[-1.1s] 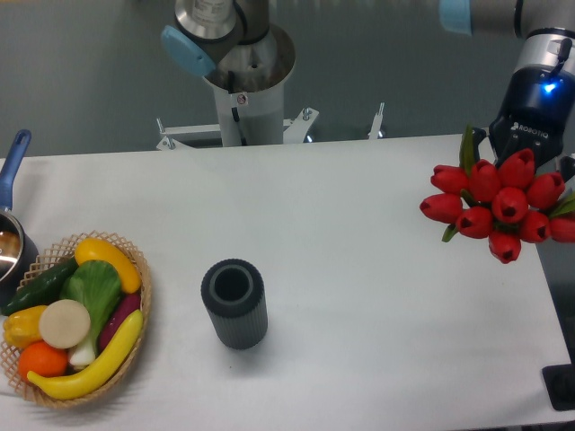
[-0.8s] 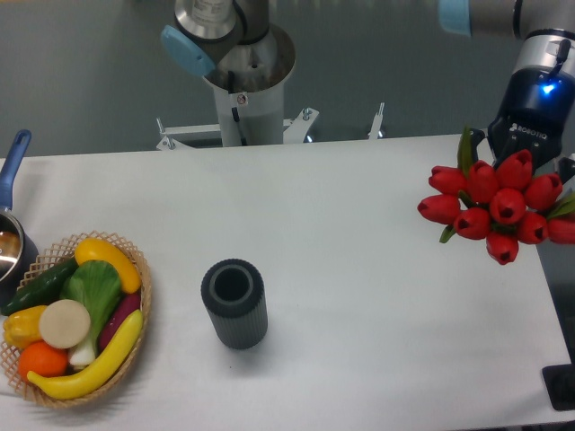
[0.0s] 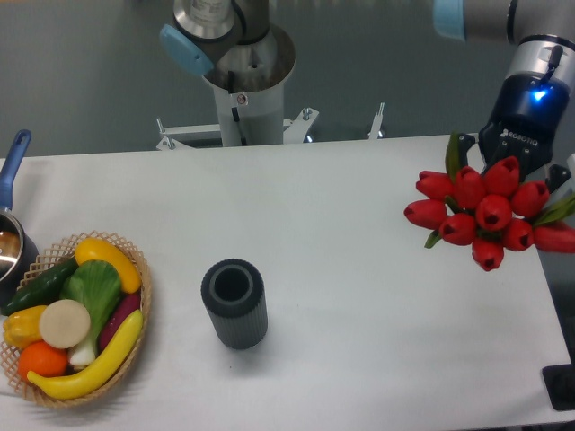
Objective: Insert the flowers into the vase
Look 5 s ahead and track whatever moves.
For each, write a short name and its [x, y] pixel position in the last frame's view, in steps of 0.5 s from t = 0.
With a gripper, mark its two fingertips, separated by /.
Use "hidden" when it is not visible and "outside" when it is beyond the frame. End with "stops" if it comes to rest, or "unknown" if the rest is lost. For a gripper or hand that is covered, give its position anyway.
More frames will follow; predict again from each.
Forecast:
red tulip bouquet: [486, 212] [427, 219] [343, 200] [254, 183] [216, 183] [208, 196] [208, 222] [217, 241] [219, 253] [233, 258] [247, 257]
gripper: [493, 233]/[468, 224] [436, 257]/[412, 243] [346, 251]/[326, 233] [249, 231]/[233, 210] [216, 230]/[201, 209] [216, 243]/[202, 222] [215, 265]/[202, 245] [230, 276]/[215, 255] [230, 286]/[216, 266] [235, 293]/[215, 266] [251, 301]/[217, 255]

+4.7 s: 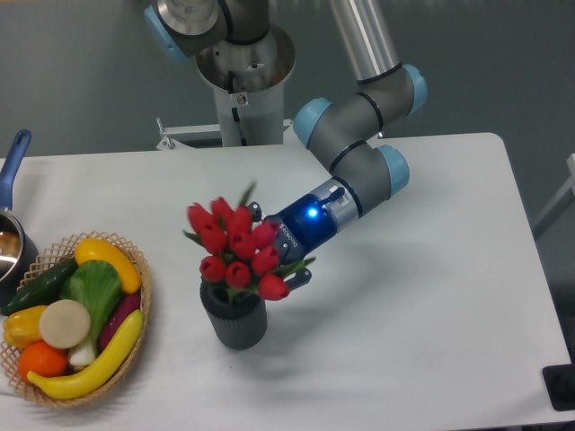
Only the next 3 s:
red tulip bouquet: [241, 257] [250, 256] [260, 256] [262, 248] [255, 230] stops
dark grey ribbed vase: [234, 304] [249, 299] [264, 294] [272, 289] stops
gripper: [246, 299]/[214, 255] [253, 300]/[218, 254] [280, 282]/[241, 241] [313, 273]/[272, 237] [321, 265]/[280, 231] [395, 245]/[345, 218] [545, 188]/[480, 178]

